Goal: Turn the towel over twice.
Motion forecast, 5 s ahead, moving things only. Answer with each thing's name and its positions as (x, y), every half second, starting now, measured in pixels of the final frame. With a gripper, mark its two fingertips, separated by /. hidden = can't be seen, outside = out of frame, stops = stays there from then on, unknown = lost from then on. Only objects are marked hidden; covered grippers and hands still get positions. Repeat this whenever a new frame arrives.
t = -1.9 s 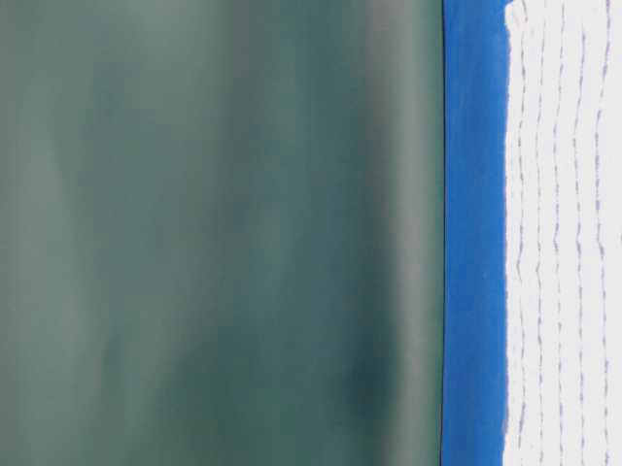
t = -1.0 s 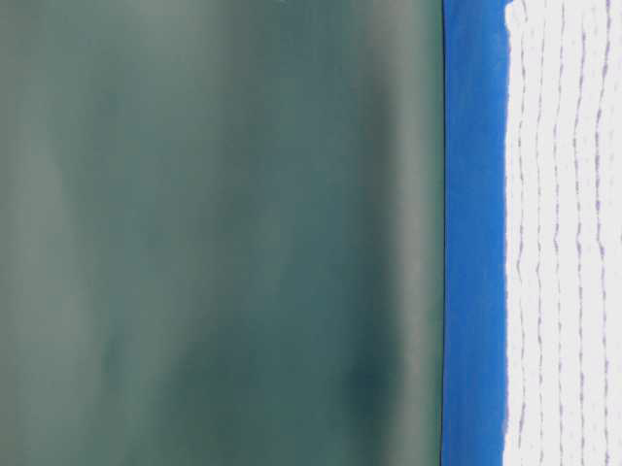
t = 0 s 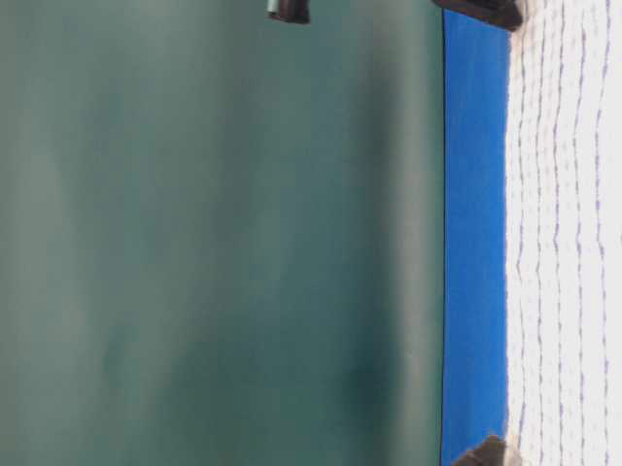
blue and white striped towel: (568, 233) (568, 233) (540, 236) (394, 238) (310, 220) (354, 223) (484, 230) (552, 232) (562, 232) stops
left gripper: (499, 440)/(517, 455) (510, 453)/(517, 459) (425, 451)/(430, 457) (214, 433)/(220, 439) (160, 434)/(166, 438) (219, 439)/(226, 444) outside outside outside outside outside
right gripper: (514, 28)/(520, 20) (511, 30)/(517, 22) (444, 38)/(450, 31) (262, 30)/(267, 24) (163, 14)/(168, 9) (234, 9)/(240, 4) outside outside outside outside outside

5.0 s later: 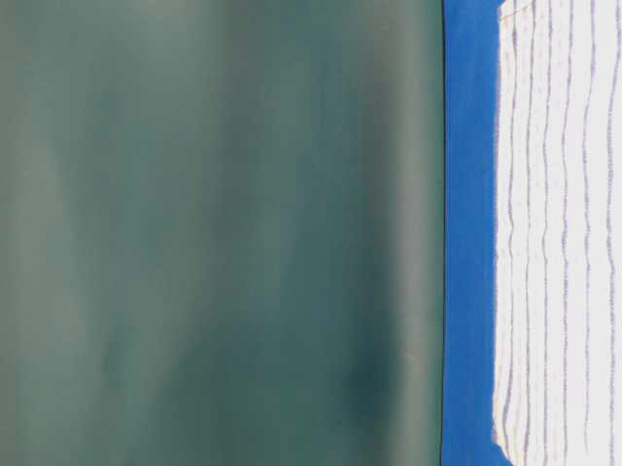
blue and white striped towel: (563, 232) (563, 232) (563, 232) (563, 232) (563, 232) (563, 232) (563, 232) (534, 233) (423, 227) (342, 226) (354, 233)
left gripper: outside outside outside outside outside outside (501, 425)/(508, 430) (434, 418)/(441, 422) (264, 403)/(270, 406) (180, 410)/(187, 414) (225, 426)/(231, 429)
right gripper: outside outside outside outside outside outside (502, 24)/(508, 16) (447, 23)/(452, 16) (285, 18)/(290, 13) (197, 4)/(202, 2) outside

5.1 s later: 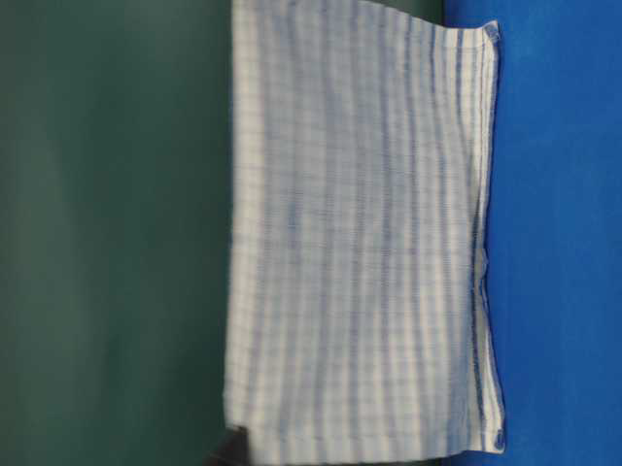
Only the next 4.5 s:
blue and white striped towel: (360, 235) (496, 237) (560, 235) (566, 236) stops

